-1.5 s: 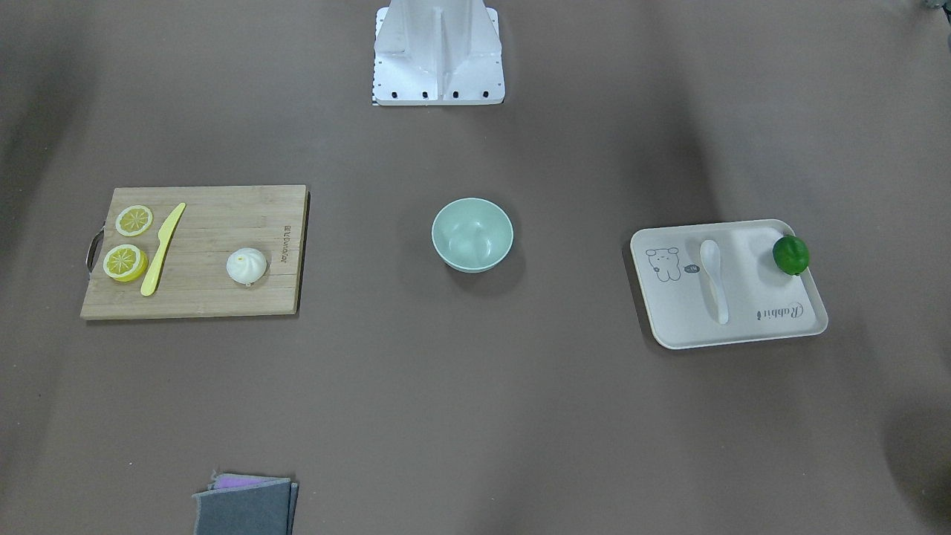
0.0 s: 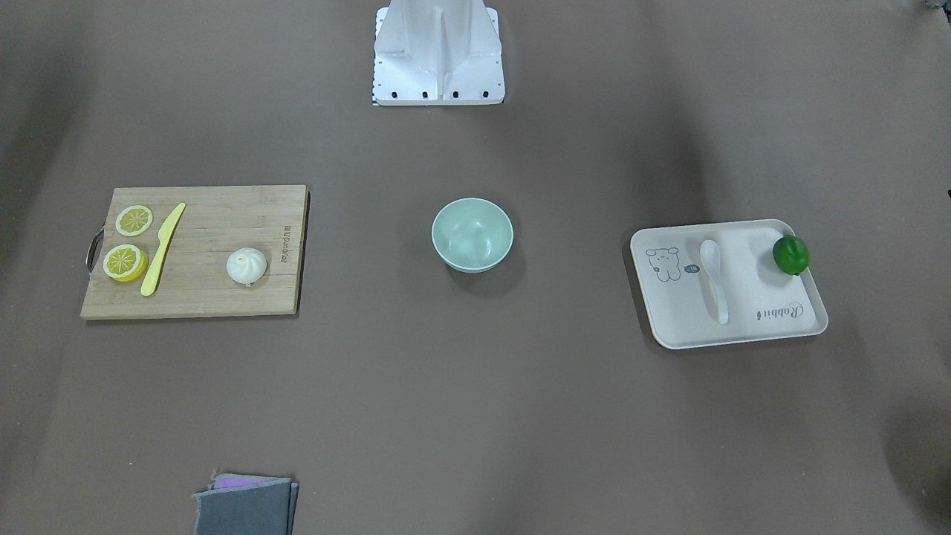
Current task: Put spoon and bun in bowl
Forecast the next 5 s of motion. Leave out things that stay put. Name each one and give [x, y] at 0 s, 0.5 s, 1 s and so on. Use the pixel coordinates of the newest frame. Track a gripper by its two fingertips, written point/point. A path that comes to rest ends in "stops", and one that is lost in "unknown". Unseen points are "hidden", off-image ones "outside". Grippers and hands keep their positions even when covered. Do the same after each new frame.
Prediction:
white spoon: [715, 278] [715, 278] [715, 278] [715, 278] [715, 278] [715, 278] [714, 278] [713, 278] [712, 278] [678, 274] [583, 262]
robot's left gripper: outside outside outside outside outside/[926, 191] [846, 245]/[794, 240] [771, 285]/[727, 280] [746, 295]/[712, 291] [731, 293]/[708, 291] [713, 293]/[704, 291] [585, 280]/[576, 279]
robot's right gripper: outside outside outside outside outside [33, 243]/outside [118, 251]/[65, 262] [166, 248]/[114, 259] [184, 247]/[133, 257] [190, 249]/[139, 258] [230, 256]/[179, 264]

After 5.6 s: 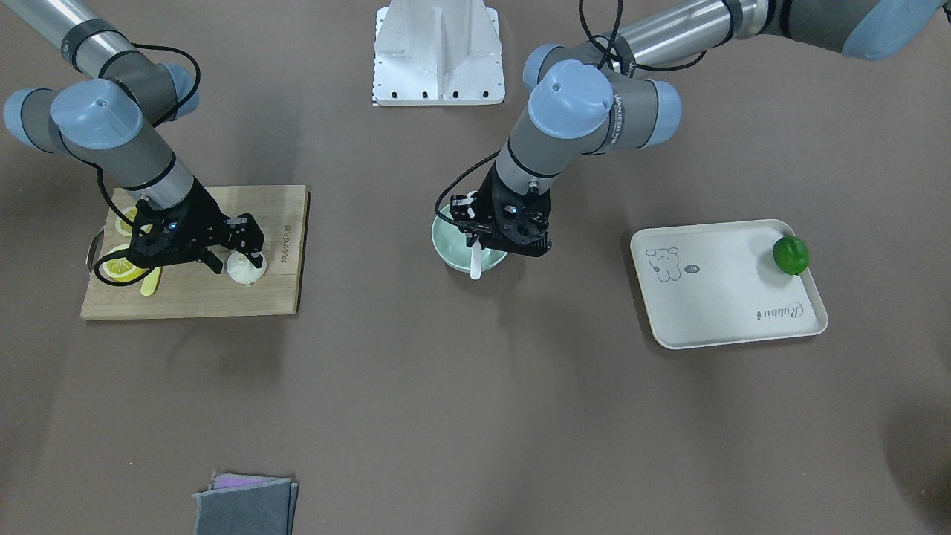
white bun: [247, 266] [292, 265] [360, 253] [453, 224] [465, 223] stops
robot's left gripper: [480, 246]/[471, 244] [494, 255]/[465, 250] [563, 263]/[509, 253] [671, 272]/[617, 256] [686, 273]/[633, 258] [750, 267]/[695, 252] [867, 252]/[806, 237] outside/[924, 202] outside/[944, 180] outside outside
robot's right gripper: [260, 264]/[217, 271] [264, 272]/[254, 274] [370, 256]/[362, 256] [460, 225]/[453, 225] [451, 233]/[419, 235] [282, 219]/[226, 224] [58, 229]/outside outside outside stops

